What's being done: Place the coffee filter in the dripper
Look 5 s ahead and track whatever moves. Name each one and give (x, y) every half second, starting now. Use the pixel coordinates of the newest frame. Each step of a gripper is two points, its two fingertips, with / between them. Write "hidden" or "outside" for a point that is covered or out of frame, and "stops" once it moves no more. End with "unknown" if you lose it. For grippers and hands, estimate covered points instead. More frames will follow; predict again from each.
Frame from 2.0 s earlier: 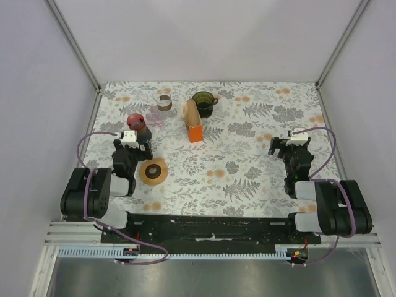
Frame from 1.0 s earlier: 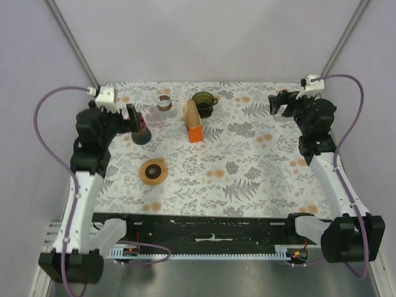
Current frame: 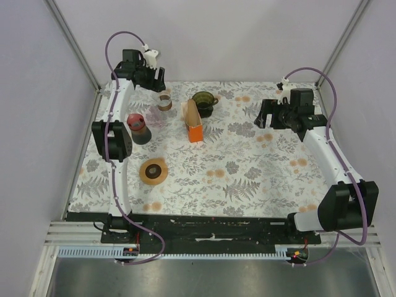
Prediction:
glass carafe with brown band: (164, 102) (165, 103) (167, 103) (164, 84) (188, 97) (227, 132) (234, 136) (238, 139) stops
robot's left gripper: (152, 84)/(165, 88) (160, 91)/(162, 92) (164, 97)/(164, 97) (155, 86)/(155, 86) (204, 82)/(204, 82) (221, 125)/(221, 125) (229, 131)/(229, 131) (226, 129)/(237, 134) (189, 96)/(203, 101) (143, 144)/(153, 149) (144, 164)/(152, 168)
robot's right gripper: (255, 123)/(273, 122) (255, 122)/(274, 122) (253, 123)/(271, 123) (255, 119)/(274, 118) (262, 114)/(283, 113) (266, 128)/(287, 127) (264, 136)/(285, 135) (264, 136)/(284, 135) (260, 128)/(280, 126) (255, 128)/(274, 125) (252, 126)/(270, 124)

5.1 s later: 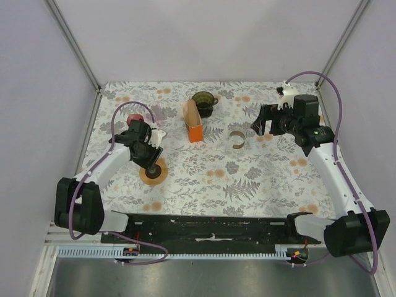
wooden ring holder: (153, 171) (153, 171) (156, 159) (160, 134) (160, 118) (163, 113) (183, 105) (196, 105) (185, 97) (184, 103) (183, 110)
robot's left gripper: (145, 164)/(153, 168) (146, 167)/(152, 172) (150, 166)/(150, 166) (158, 128)/(158, 128) (156, 115)/(156, 115) (153, 112)/(153, 112) (162, 109)/(173, 118) (171, 98)/(183, 100) (180, 105)/(182, 104) (181, 111)/(181, 111) (177, 116)/(178, 116)
robot's right gripper: (252, 126)/(270, 124) (254, 125)/(272, 123) (254, 126)/(273, 124) (218, 120)/(233, 112) (165, 127)/(175, 116) (166, 120)/(166, 120) (199, 104)/(200, 104) (204, 109)/(204, 109) (194, 104)/(194, 104) (194, 123)/(197, 104) (192, 114)/(204, 91)

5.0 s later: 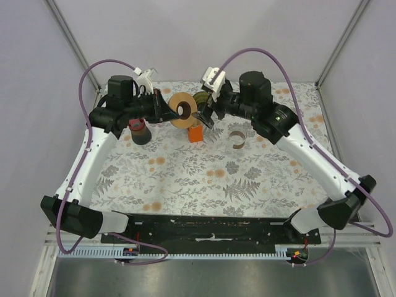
wooden ring holder: (183, 110) (184, 116) (185, 115) (195, 116) (212, 122) (229, 130) (239, 134) stops
robot's left gripper: (177, 116)/(178, 116) (178, 121)/(179, 121) (180, 121)/(180, 121) (175, 118)/(185, 119) (155, 112)/(172, 114) (152, 112)/(169, 115) (147, 101)/(164, 102) (153, 86)/(167, 87) (151, 94)/(163, 98) (155, 104)/(162, 106) (163, 111)/(163, 111)
robot's right gripper: (193, 114)/(204, 91) (186, 115)/(198, 100) (185, 111)/(194, 101) (194, 111)/(199, 106) (242, 123)/(249, 119) (243, 131)/(250, 127) (238, 130)/(253, 122) (245, 123)/(262, 114) (246, 129)/(264, 121) stops

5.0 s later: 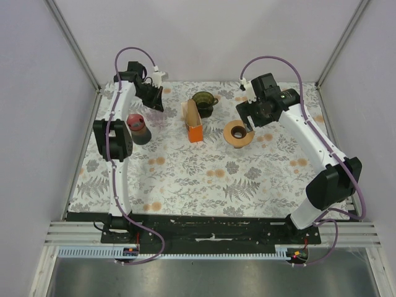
clear pink dripper cone: (155, 116) (153, 91) (175, 101) (184, 109) (194, 108) (235, 112) (238, 122) stops
robot's left gripper: (163, 111)/(163, 111) (158, 94)/(158, 94) (175, 118)/(175, 118) (181, 125)/(181, 125) (186, 112)/(181, 132) (184, 111)/(194, 128) (216, 112)/(225, 115) (224, 118)/(232, 119) (225, 113)/(228, 114) (224, 117)/(224, 117) (224, 116)/(224, 116)
robot's right gripper: (248, 129)/(266, 121) (243, 109)/(262, 101) (207, 82)/(227, 71) (183, 103)/(198, 91) (199, 101)/(199, 101) (245, 111)/(245, 111) (246, 125)/(246, 125) (243, 123)/(243, 123) (244, 117)/(244, 117) (241, 122)/(241, 122) (241, 122)/(241, 122)

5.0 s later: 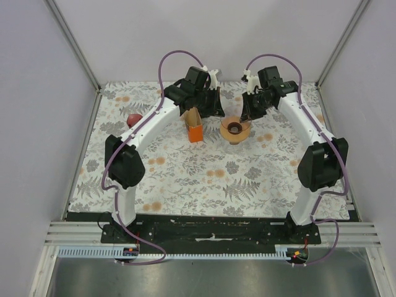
robot's left gripper: (224, 116)/(224, 116) (224, 113)/(224, 113) (223, 113)/(223, 113) (224, 112)/(224, 112) (224, 109)/(227, 111) (219, 99)/(226, 101) (194, 92)/(201, 93) (192, 102)/(194, 103) (191, 106)/(194, 106) (191, 111)/(197, 112) (190, 106)/(200, 107)
robot's right gripper: (241, 122)/(241, 122) (241, 121)/(241, 121) (240, 122)/(240, 122) (237, 123)/(240, 123) (235, 122)/(242, 120) (235, 113)/(248, 110) (243, 103)/(258, 99) (246, 113)/(260, 109) stops

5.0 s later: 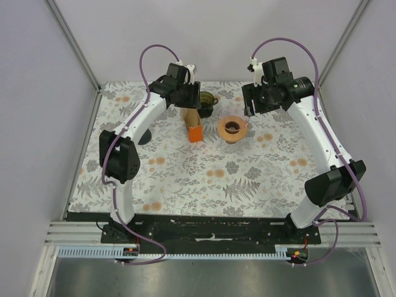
robot's left gripper: (190, 106)/(200, 107) (194, 111)/(197, 111) (190, 107)/(190, 107) (185, 104)/(185, 104) (189, 112)/(195, 115) (190, 115)/(194, 117) (188, 110)/(191, 112) (188, 109)/(191, 110) (188, 106)/(190, 107) (190, 108)/(194, 110) (190, 109)/(194, 111)
robot's right gripper: (246, 114)/(260, 110) (246, 114)/(260, 110) (245, 114)/(260, 110) (225, 110)/(239, 103) (209, 97)/(222, 92) (209, 101)/(222, 96) (209, 103)/(222, 97) (209, 103)/(222, 98) stops

